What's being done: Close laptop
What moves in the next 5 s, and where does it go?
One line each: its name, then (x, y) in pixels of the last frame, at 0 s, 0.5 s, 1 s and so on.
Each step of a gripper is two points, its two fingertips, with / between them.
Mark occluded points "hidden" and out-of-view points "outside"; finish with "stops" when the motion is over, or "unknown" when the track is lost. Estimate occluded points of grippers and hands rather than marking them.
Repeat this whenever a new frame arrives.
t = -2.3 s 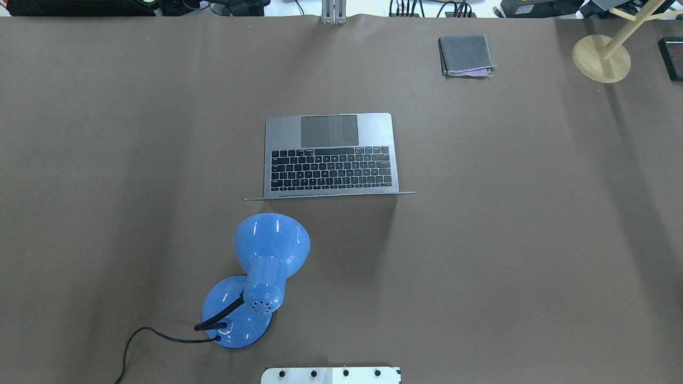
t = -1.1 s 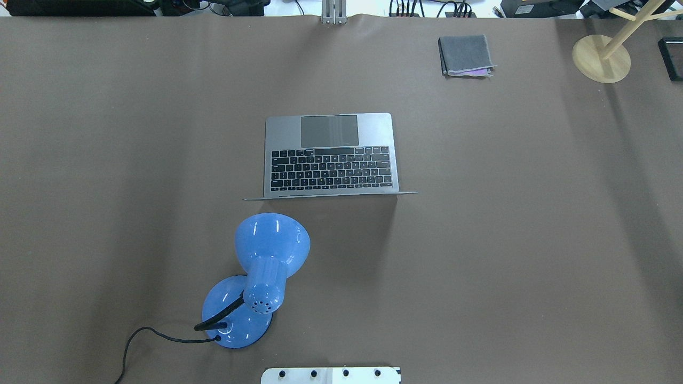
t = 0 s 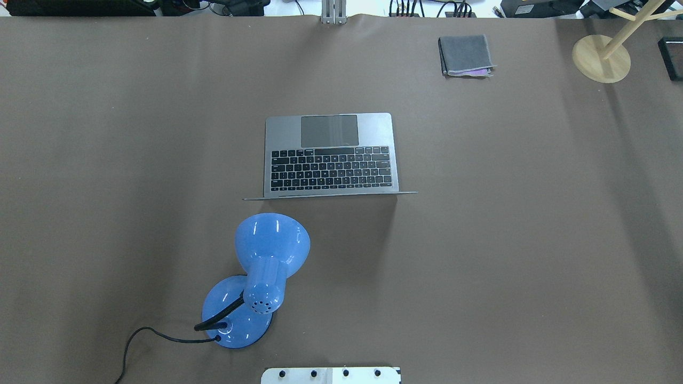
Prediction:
robot's left gripper: outside outside outside (134, 189)/(134, 189) (200, 216)/(200, 216) (231, 229)/(231, 229) (245, 226)/(245, 226) (252, 213)/(252, 213) (254, 201)/(254, 201) (261, 168)/(261, 168) (266, 140)/(266, 140)
robot's right gripper: outside outside (624, 168)/(624, 168) (500, 198)/(500, 198) (443, 229)/(443, 229) (420, 220)/(420, 220) (413, 207)/(413, 207) (410, 193)/(410, 193) (404, 171)/(404, 171) (402, 140)/(402, 140) (389, 114)/(389, 114)

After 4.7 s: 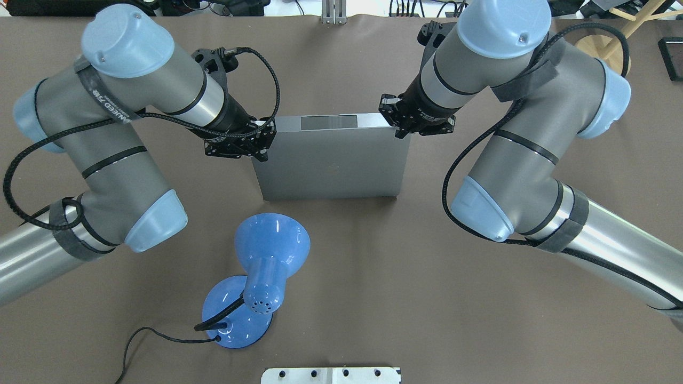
robot's left gripper: (264, 157)/(264, 157) (267, 135)/(267, 135) (271, 126)/(271, 126) (274, 121)/(274, 121) (274, 119)/(274, 119) (272, 120)/(272, 120) (274, 113)/(274, 113) (191, 83)/(198, 81) (14, 86)/(26, 86) outside outside
robot's right gripper: (399, 133)/(399, 133) (386, 105)/(386, 105) (380, 95)/(380, 95) (377, 96)/(377, 96) (380, 106)/(380, 106) (380, 119)/(380, 119) (380, 108)/(380, 108) (472, 65)/(472, 65) (618, 89)/(618, 89) outside outside

